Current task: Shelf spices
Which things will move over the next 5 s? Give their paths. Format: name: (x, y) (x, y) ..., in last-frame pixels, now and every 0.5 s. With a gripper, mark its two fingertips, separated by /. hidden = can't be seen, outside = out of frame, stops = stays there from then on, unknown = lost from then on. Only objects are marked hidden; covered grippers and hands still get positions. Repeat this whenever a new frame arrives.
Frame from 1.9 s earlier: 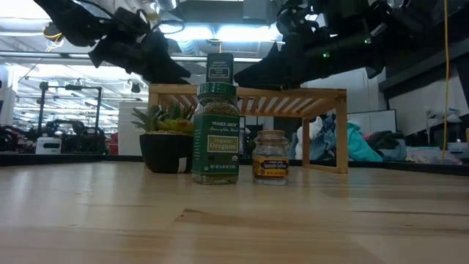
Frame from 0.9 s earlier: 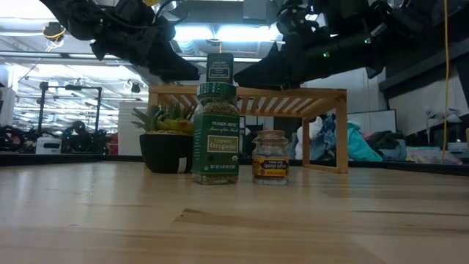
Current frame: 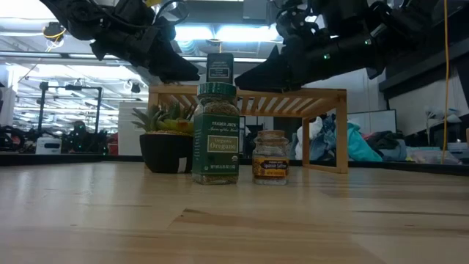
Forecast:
green black pepper tin: (220, 70) (220, 70) (220, 70) (220, 70) (220, 70) (220, 70) (221, 71) (222, 71) (222, 64) (202, 33) (143, 23)
robot's left gripper: (198, 78)/(196, 72) (192, 91)/(191, 86) (198, 80)/(197, 76) (202, 72)/(201, 67) (204, 66)/(203, 61) (207, 55)/(207, 49) (213, 84)/(212, 81) (223, 80)/(222, 77) (226, 76)/(225, 75) (203, 41)/(202, 39) (145, 37)/(142, 30)
robot's right gripper: (235, 82)/(239, 87) (235, 81)/(239, 86) (234, 77)/(239, 83) (233, 73)/(238, 81) (232, 68)/(238, 77) (232, 67)/(237, 77) (232, 68)/(237, 77) (233, 70)/(237, 79) (233, 72)/(238, 80) (235, 82)/(243, 88) (241, 64)/(249, 69)

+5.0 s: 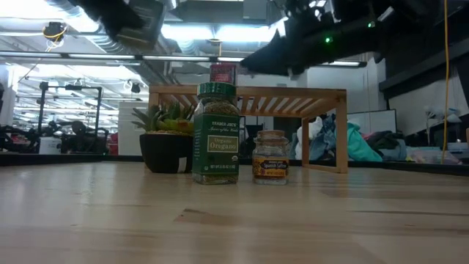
green black pepper tin: (143, 23) (122, 62) (143, 104) (158, 138) (149, 144) stops
robot's left gripper: (145, 37)/(142, 30) (130, 73)/(124, 65) (141, 126)/(135, 120) (167, 157)/(164, 156) (156, 169)/(151, 167) (160, 163)/(155, 156) (159, 125)/(154, 111) (179, 54)/(174, 38) (185, 50)/(187, 44) (184, 55)/(185, 49) (202, 70)/(204, 66)
robot's right gripper: (241, 64)/(249, 69) (251, 56)/(257, 62) (252, 49)/(255, 55) (253, 51)/(255, 55) (253, 51)/(255, 55) (253, 51)/(255, 55) (253, 51)/(255, 55) (253, 51)/(255, 55) (281, 30)/(281, 33) (307, 24)/(302, 28) (310, 32)/(304, 35)

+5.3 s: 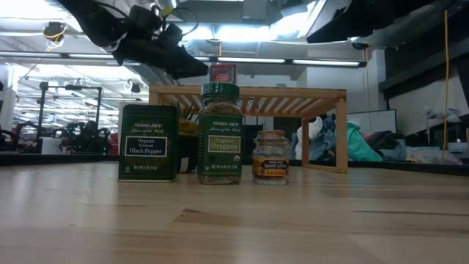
red smoked paprika tin: (223, 78) (223, 78) (223, 78) (223, 78) (224, 78) (225, 79) (229, 80) (234, 81) stops
robot's left gripper: (206, 73)/(206, 68) (207, 74)/(205, 69) (207, 74)/(206, 69) (209, 73)/(207, 67) (211, 71)/(209, 66) (211, 71)/(210, 67) (219, 79)/(219, 76) (221, 80)/(220, 77) (220, 82)/(221, 80) (223, 81)/(223, 79) (224, 73)/(225, 70)

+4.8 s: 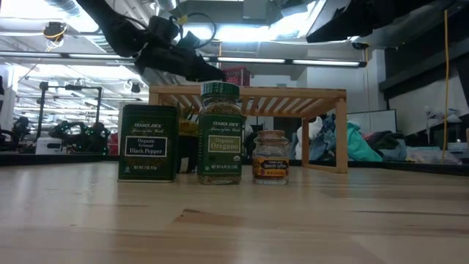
red smoked paprika tin: (235, 81) (236, 81) (238, 81) (241, 80) (229, 62) (190, 37) (150, 41) (125, 64) (104, 91) (95, 115) (100, 134)
robot's left gripper: (224, 76)/(224, 74) (225, 72)/(225, 70) (237, 80)/(236, 77) (244, 83)/(243, 81) (239, 60)/(238, 57) (192, 33)/(190, 27) (149, 46)/(147, 42) (131, 75)/(129, 69) (113, 94)/(111, 84) (110, 116)/(108, 111) (119, 135)/(120, 131)

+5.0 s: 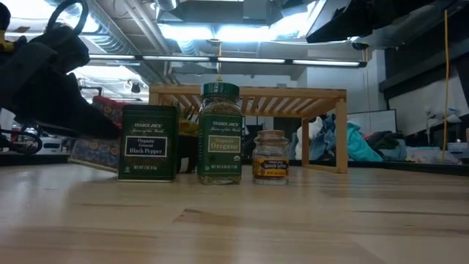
robot's left gripper: (120, 136)/(120, 132) (125, 128)/(124, 127) (135, 91)/(136, 84) outside outside (102, 13)/(98, 5) (92, 37)/(74, 21) (80, 95)/(63, 81) (82, 113)/(67, 101) (85, 116)/(75, 96) (87, 113)/(76, 101)
robot's right gripper: (311, 37)/(306, 41) (311, 37)/(306, 41) (311, 37)/(306, 41) (311, 37)/(306, 41) (313, 32)/(307, 37) (344, 48)/(335, 51) (365, 72)/(352, 71) (367, 66)/(355, 66) (368, 62)/(356, 63) stops

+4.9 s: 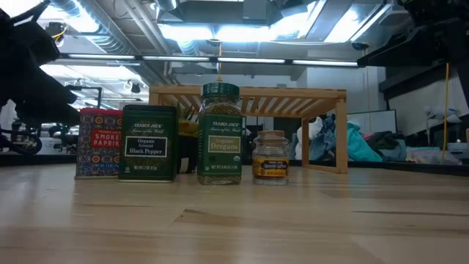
small glass saffron jar: (270, 158) (270, 158) (270, 158) (270, 158) (270, 158) (270, 158) (270, 158) (270, 158) (270, 158) (266, 158) (261, 158)
robot's left gripper: (86, 116)/(75, 99) (83, 116)/(83, 115) (86, 121)/(86, 121) (86, 121)/(86, 121) (87, 121)/(87, 121) (86, 121)/(86, 121) (85, 124)/(85, 124) (83, 127)/(83, 127) (83, 127)/(83, 127) (83, 128)/(83, 128) (80, 130)/(80, 130)
robot's right gripper: (368, 62)/(356, 63) (368, 62)/(356, 63) (368, 62)/(356, 63) (366, 52)/(354, 55) (353, 72)/(348, 75) (318, 83)/(317, 84) (301, 82)/(298, 97) (294, 89)/(288, 110) (298, 127)/(292, 146) (285, 149)/(282, 160) (254, 166)/(255, 176)

